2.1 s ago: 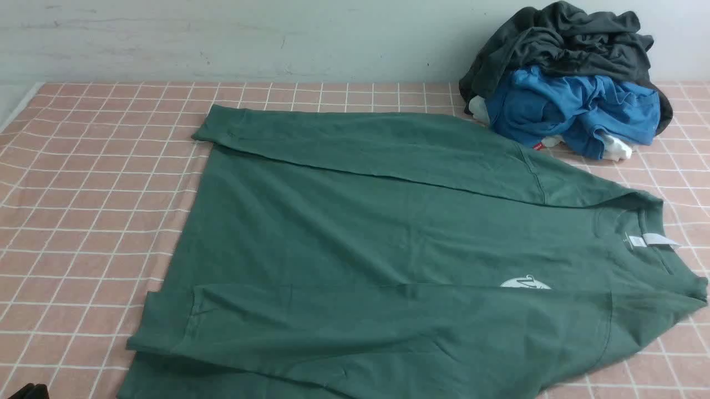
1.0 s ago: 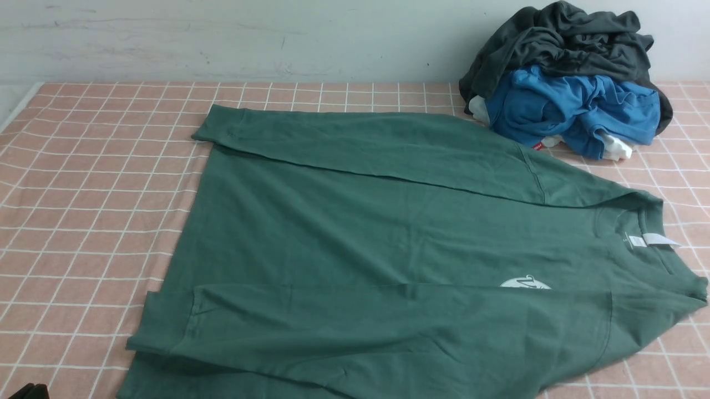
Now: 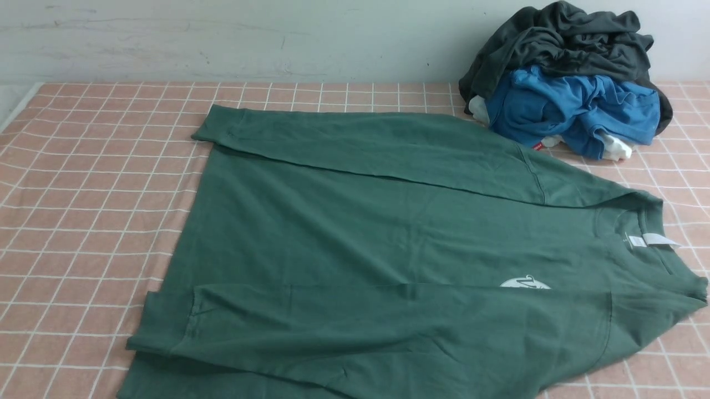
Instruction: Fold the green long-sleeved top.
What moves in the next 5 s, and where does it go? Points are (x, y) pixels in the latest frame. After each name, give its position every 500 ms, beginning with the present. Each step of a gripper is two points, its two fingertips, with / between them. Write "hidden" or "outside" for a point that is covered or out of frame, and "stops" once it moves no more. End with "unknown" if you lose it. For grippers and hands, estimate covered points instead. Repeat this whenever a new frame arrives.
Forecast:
robot's left gripper: outside (45, 218)/(45, 218) (141, 288)/(169, 288) (160, 300)/(165, 300) (154, 272)/(158, 272) (150, 293)/(167, 293) (185, 147)/(185, 148) (197, 170)/(213, 172) (186, 139)/(214, 132) (198, 131)/(202, 130) (184, 107)/(185, 107)
robot's right gripper: outside outside (577, 329)/(577, 328) (574, 323)/(575, 323) (574, 322)/(574, 322) (572, 322)/(572, 322) (571, 319)/(571, 318) (571, 317)/(571, 317) (569, 313)/(569, 312) stops

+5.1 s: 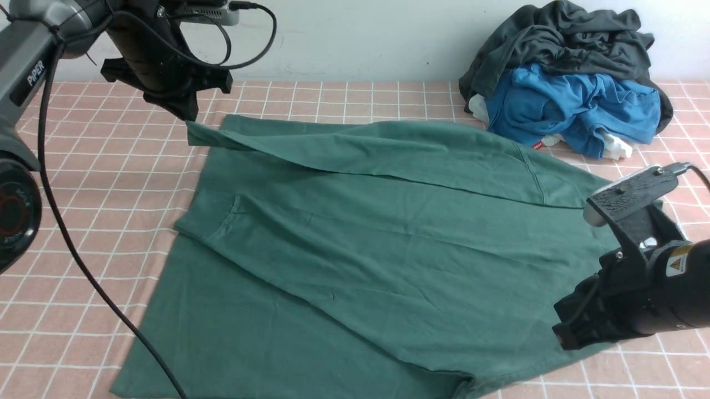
robot's left gripper: (187, 115)/(188, 115) (160, 186)/(161, 186) (170, 228)/(171, 228) (181, 209)/(182, 209) (158, 188)/(159, 188) (131, 221)/(159, 232) (145, 322)/(168, 360) (162, 365)/outside (156, 349)/(156, 349) (131, 358)/(131, 358) (130, 358)/(131, 358)
robot's right gripper: (569, 311)/(569, 310) (584, 305)/(585, 305) (548, 205)/(569, 201) (531, 205)/(548, 203) (567, 171)/(568, 171) (571, 173)/(574, 172) (563, 107)/(578, 104) (510, 215)/(523, 208) (529, 167)/(539, 159) (525, 206)/(526, 202) (594, 369)/(590, 333)

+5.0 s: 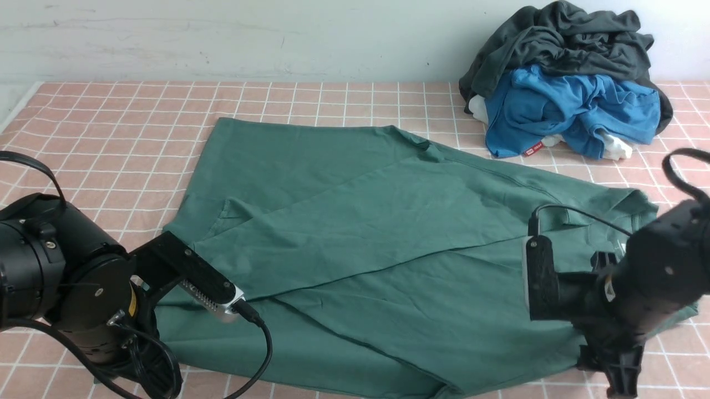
green long-sleeved top: (388, 260) (379, 252) (381, 242) (391, 232) (397, 226) (398, 223) (393, 200) (393, 185) (404, 191) stops
robot's left gripper: (130, 358)/(131, 358) (116, 364)/(117, 364) (165, 167)/(167, 167) (180, 202)/(181, 203) (238, 303)/(257, 330) (234, 281)/(236, 283) (195, 164)/(195, 164) (206, 125)/(218, 130) (166, 68)/(187, 76) (247, 109)/(247, 109) (247, 208)/(247, 208)
robot's right gripper: (594, 369)/(590, 333) (590, 344)/(590, 342) (607, 214)/(607, 213) (576, 178)/(576, 177) (572, 212)/(572, 211) (566, 212)/(567, 211) (572, 161)/(573, 160) (530, 149)/(534, 145) (514, 130)/(526, 125) (435, 151)/(435, 151) (495, 90)/(505, 89)

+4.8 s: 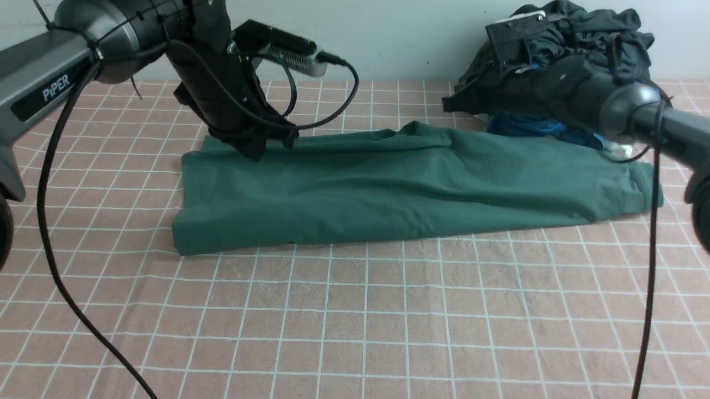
green long-sleeved top: (406, 187) (406, 187) (406, 187) (406, 187) (453, 185) (469, 188) (444, 196) (419, 204) stops
robot's left gripper: (256, 155)/(256, 155) (233, 267)/(233, 267) (154, 232)/(154, 232) (193, 148)/(193, 148) (105, 185)/(106, 185) (103, 281)/(103, 281) (115, 274)/(116, 274) (108, 259)/(108, 259) (107, 257)/(107, 257) (28, 225)/(28, 225) outside
robot's right gripper: (453, 91)/(459, 89) (594, 183)/(605, 181) (649, 184)/(664, 186) (626, 196)/(663, 205) (669, 147)/(673, 148) (613, 34)/(617, 34) (328, 145)/(335, 142) (320, 156)/(339, 149) (285, 162)/(285, 162) (308, 236)/(308, 236) (422, 46)/(423, 46)

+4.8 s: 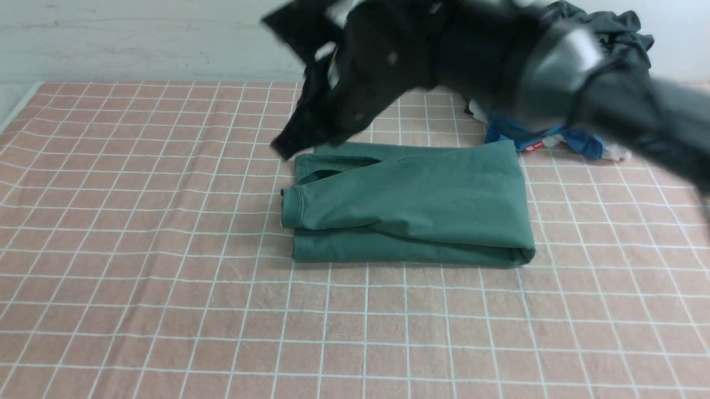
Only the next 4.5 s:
robot's left gripper: outside outside outside outside outside outside (11, 351)/(11, 351) outside stops
robot's right gripper: (319, 126)/(319, 125) (537, 180)/(537, 180) (545, 379)/(545, 379) outside outside stops

